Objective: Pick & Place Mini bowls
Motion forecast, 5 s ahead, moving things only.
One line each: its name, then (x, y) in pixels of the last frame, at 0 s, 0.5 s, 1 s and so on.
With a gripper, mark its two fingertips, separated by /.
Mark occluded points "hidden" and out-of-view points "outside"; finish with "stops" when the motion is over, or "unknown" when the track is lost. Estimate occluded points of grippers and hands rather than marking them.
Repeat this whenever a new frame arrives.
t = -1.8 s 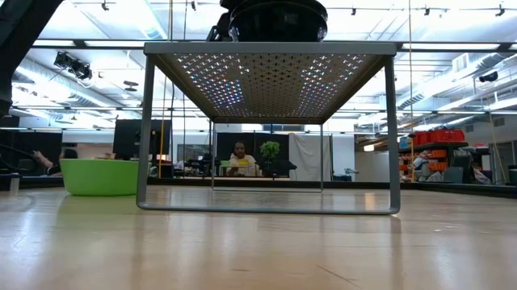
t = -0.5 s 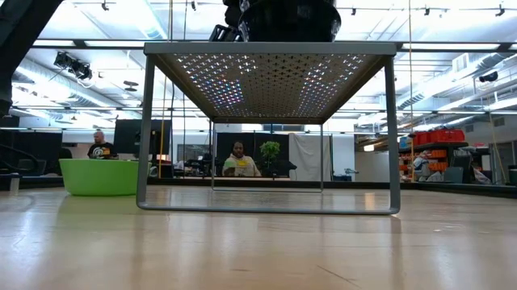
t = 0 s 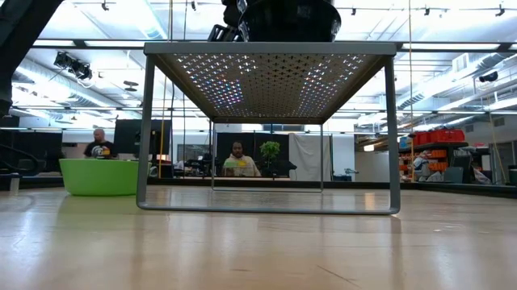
robot's left gripper: (260, 38)/(261, 37) (267, 21)/(267, 19) (259, 26)/(260, 25) (260, 39)/(261, 37) (259, 44)/(261, 41) (258, 46)/(263, 38) (257, 44)/(265, 31) (252, 43)/(260, 29) (251, 35)/(255, 23) (274, 18)/(274, 16) outside

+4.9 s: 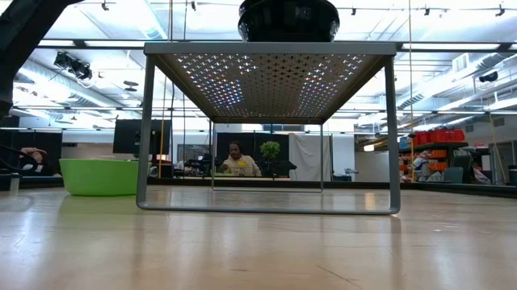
robot's left gripper: outside (293, 3)/(292, 3) outside outside outside outside (266, 15)/(266, 15) (261, 29)/(261, 29) (272, 11)/(272, 11) (277, 14)/(277, 14) (283, 8)/(283, 8)

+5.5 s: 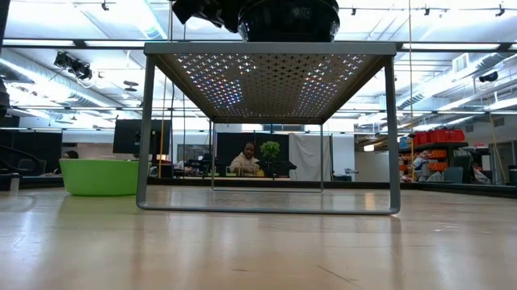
robot's left gripper: (281, 20)/(281, 20) (266, 5)/(266, 5) (216, 18)/(216, 18) (202, 9)/(202, 9) outside (287, 17)/(287, 17) (290, 29)/(290, 29) (288, 33)/(288, 33) (285, 38)/(285, 38) (288, 22)/(288, 22) (248, 21)/(248, 21)

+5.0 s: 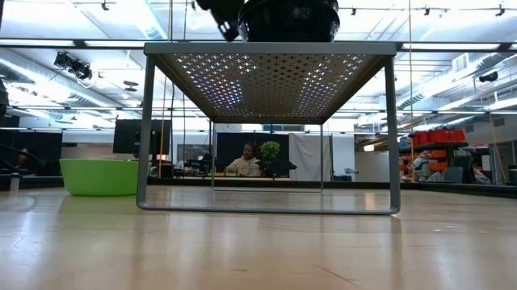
green mini bowl: (103, 176) (103, 176) (103, 176) (103, 176) (103, 176) (103, 176) (103, 176) (103, 176) (86, 176) (83, 170) (123, 113)
robot's left gripper: (248, 21)/(248, 21) (193, 21)/(193, 21) (158, 53)/(158, 52) (124, 101)/(123, 99) (105, 139)/(99, 133) (100, 160)/(91, 157) (77, 176)/(65, 175) (79, 177)/(68, 176) (76, 176)/(73, 176) (73, 164)/(73, 164) (106, 106)/(106, 106)

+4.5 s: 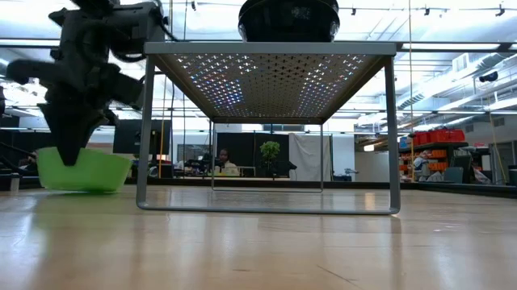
green mini bowl: (83, 170) (123, 113) (146, 79) hidden hidden hidden hidden hidden hidden hidden hidden
robot's left gripper: (73, 164)/(73, 164) (106, 106)/(106, 106) (167, 52)/(166, 51) (214, 40)/(214, 40) (242, 47)/(242, 47) (251, 65)/(250, 65) (255, 67)/(251, 68) (260, 62)/(250, 63) (262, 47)/(255, 45) (268, 41)/(267, 39) (278, 23)/(278, 23)

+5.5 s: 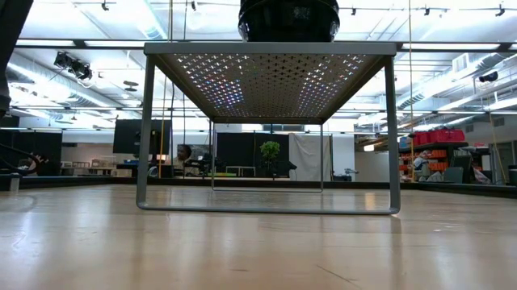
robot's left gripper: (286, 15)/(286, 14) (306, 10)/(306, 10) (276, 50)/(276, 49) (264, 78)/(264, 78) (261, 48)/(261, 48) (223, 29)/(223, 29) (155, 25)/(155, 24) (84, 29)/(68, 11) outside outside outside

